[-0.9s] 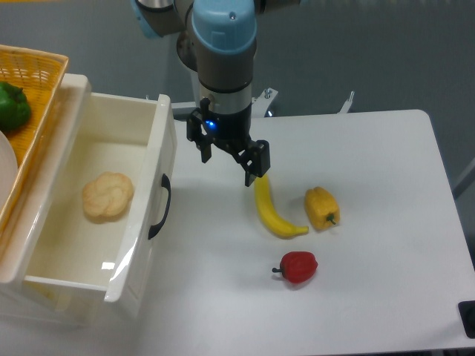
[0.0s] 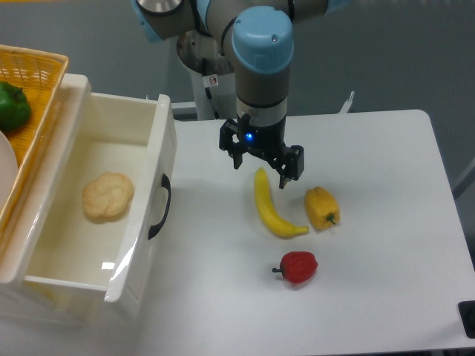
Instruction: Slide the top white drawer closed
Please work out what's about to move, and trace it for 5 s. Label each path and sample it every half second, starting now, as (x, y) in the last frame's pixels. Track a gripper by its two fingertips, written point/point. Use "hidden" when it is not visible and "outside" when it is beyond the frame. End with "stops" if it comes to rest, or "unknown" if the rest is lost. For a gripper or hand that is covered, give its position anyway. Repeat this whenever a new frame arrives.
gripper: (281, 185)/(240, 167) (284, 185)/(244, 167) (294, 186)/(251, 177) (291, 191)/(248, 186) (272, 204)/(230, 198) (253, 215)/(211, 209) (245, 222)/(203, 216) (239, 227)/(198, 219) (234, 229)/(194, 221) (230, 231)/(190, 222) (227, 231)/(186, 222)

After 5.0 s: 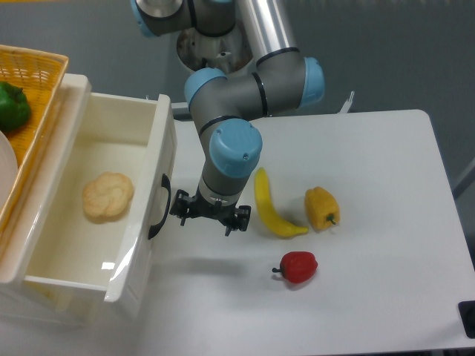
white drawer with black handle: (102, 200) (101, 200) (96, 200) (89, 199) (80, 197) (72, 195) (65, 193) (59, 191) stops
round bread roll: (108, 195) (107, 195) (102, 195) (93, 194) (79, 192) (66, 190) hidden hidden hidden hidden hidden
gripper: (227, 231)/(186, 222) (224, 232)/(183, 222) (219, 233)/(178, 223) (208, 234)/(167, 222) (195, 234)/(154, 221) (180, 234)/(139, 219) (169, 233)/(129, 217) (160, 233)/(120, 215) (159, 234)/(119, 216) (181, 239)/(140, 222) (217, 236)/(178, 220)

